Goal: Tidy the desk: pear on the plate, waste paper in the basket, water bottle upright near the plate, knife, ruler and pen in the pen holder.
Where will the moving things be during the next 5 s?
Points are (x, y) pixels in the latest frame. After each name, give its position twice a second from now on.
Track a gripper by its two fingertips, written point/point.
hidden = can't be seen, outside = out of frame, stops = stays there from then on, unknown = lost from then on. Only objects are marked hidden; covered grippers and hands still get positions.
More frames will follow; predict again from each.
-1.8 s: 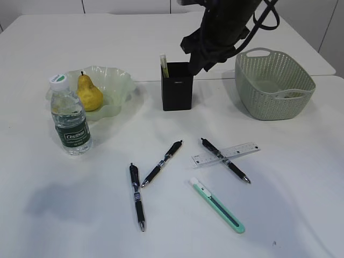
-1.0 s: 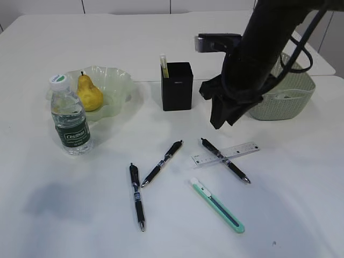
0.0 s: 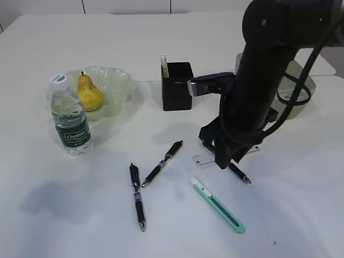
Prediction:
green utility knife: (217, 205) (217, 205) (217, 205) (217, 205) (217, 205) (217, 205) (217, 205) (217, 205) (224, 207) (228, 206) (200, 142)
robot's right gripper: (219, 166)/(232, 161) (211, 188)/(223, 180) (205, 188)/(217, 179) (202, 191)/(214, 182) (200, 193)/(213, 183) (198, 194)/(213, 182) (199, 202)/(213, 191) (200, 204)/(214, 192) (209, 203)/(215, 198) (214, 205)/(220, 200) (187, 139)/(193, 135)

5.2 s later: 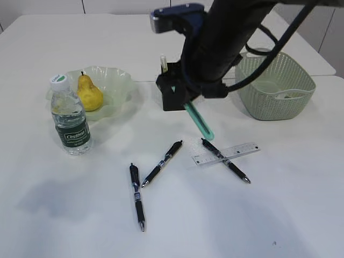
green utility knife: (190, 110) (178, 76) (168, 48) (171, 45) (174, 42) (174, 46) (174, 53) (174, 55) (175, 64) (176, 76) (180, 78)
robot's right gripper: (179, 103)/(186, 100) (164, 51)/(170, 47) (162, 41)/(169, 38) (161, 30)/(167, 28) (169, 29)/(175, 27) (171, 42)/(177, 41) (169, 48)/(175, 47) (172, 48)/(178, 46) (172, 48)/(178, 46) (170, 51)/(180, 49) (170, 36)/(180, 35)

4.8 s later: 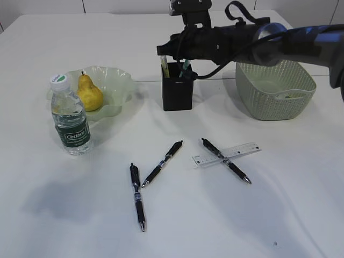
robot's left gripper: outside outside outside outside outside (46, 36)/(70, 45) (51, 40)/(74, 49) (100, 68)/(119, 81) (155, 105)/(170, 121) (190, 123)/(205, 139) (210, 112)/(226, 125)
robot's right gripper: (170, 48)/(180, 46) (175, 27)/(186, 26) (195, 21)/(207, 20) (219, 17)/(233, 16) outside outside outside outside outside outside outside

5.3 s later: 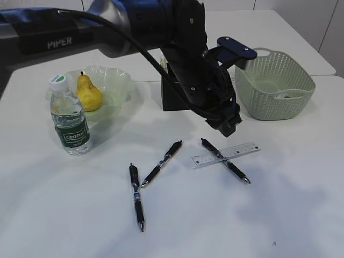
robot's left gripper: (214, 115)/(229, 129) (230, 120)/(246, 132) (233, 132)/(248, 144) (236, 135)/(251, 148) (235, 139)/(251, 152) (234, 141)/(249, 154) (233, 142)/(247, 156) (227, 140)/(242, 153) (227, 144)/(241, 157) (228, 145)/(241, 157) (229, 148)/(238, 157)

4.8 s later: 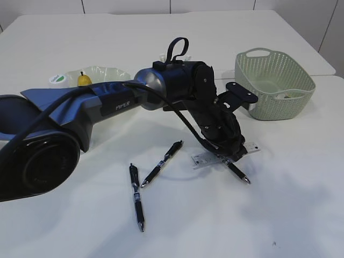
clear plastic ruler: (226, 154) (225, 154) (225, 154) (224, 154) (226, 150) (235, 133) (245, 108) (251, 82) (252, 51) (251, 31) (250, 14)
robot's left gripper: (228, 147)/(239, 157) (228, 149)/(236, 156) (228, 149)/(236, 156) (227, 149)/(235, 157) (229, 147)/(237, 154) (237, 129)/(245, 136) (249, 97)/(258, 104) (256, 75)/(266, 82) (253, 43)/(264, 49) (254, 15)/(265, 21) outside

